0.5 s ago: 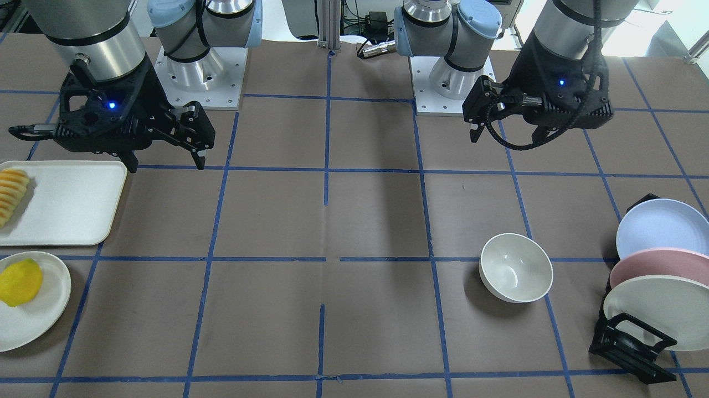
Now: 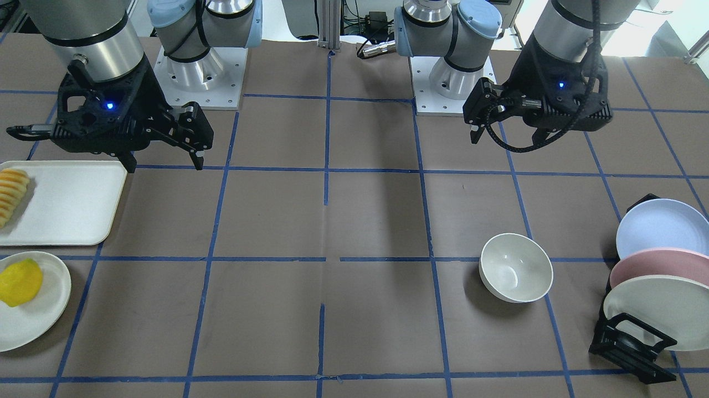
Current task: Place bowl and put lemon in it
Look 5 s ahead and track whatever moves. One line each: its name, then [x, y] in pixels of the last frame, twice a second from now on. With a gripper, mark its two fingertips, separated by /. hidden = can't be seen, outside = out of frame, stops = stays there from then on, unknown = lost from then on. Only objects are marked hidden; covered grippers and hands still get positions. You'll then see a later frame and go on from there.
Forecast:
white bowl: [516, 268] [516, 268] [516, 268] [515, 267] [515, 267] [509, 264] [477, 258] [396, 251] [323, 246] [324, 249] [326, 252]
yellow lemon: [20, 282] [20, 282] [20, 282] [20, 282] [20, 282] [19, 282] [27, 276] [59, 253] [96, 232] [174, 233] [252, 234]
robot's left gripper: [532, 145]/[476, 141] [556, 218]/[505, 215] [569, 257]/[527, 254] [566, 266]/[527, 262] [550, 269]/[524, 267] [539, 271]/[539, 271] [508, 261]/[508, 261] [397, 248]/[397, 248] [354, 245]/[354, 245] [370, 256]/[361, 256] [418, 249]/[377, 251]
robot's right gripper: [197, 167]/[136, 170] [108, 182]/[43, 180] outside outside [39, 279]/outside [48, 284]/[5, 291] [35, 283]/[3, 288] [29, 253]/outside [122, 233]/[89, 234] [238, 221]/[206, 223] [292, 224]/[261, 226]

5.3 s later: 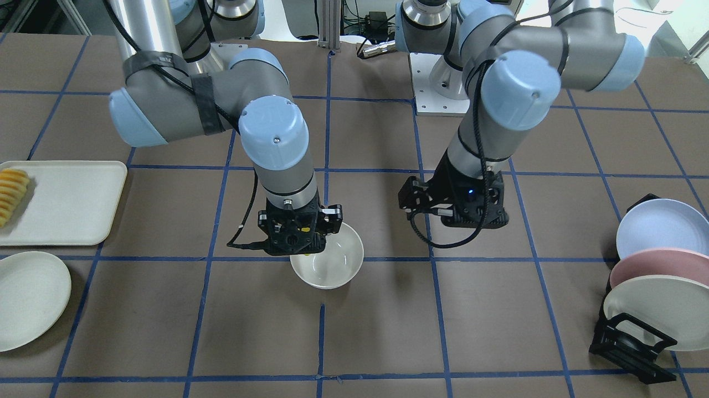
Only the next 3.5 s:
yellow lemon: [302, 234] [315, 249] [323, 258] stops
robot's left gripper: [453, 221]/[407, 220] [514, 156]/[460, 151] [526, 148]/[472, 143] stops
robot's right gripper: [319, 237]/[291, 239] [339, 247]/[312, 249] [341, 255]/[315, 257] [345, 253]/[308, 256] [329, 213]/[280, 216] [282, 167]/[226, 163] [205, 171]/[145, 168] [181, 165]/[122, 162]

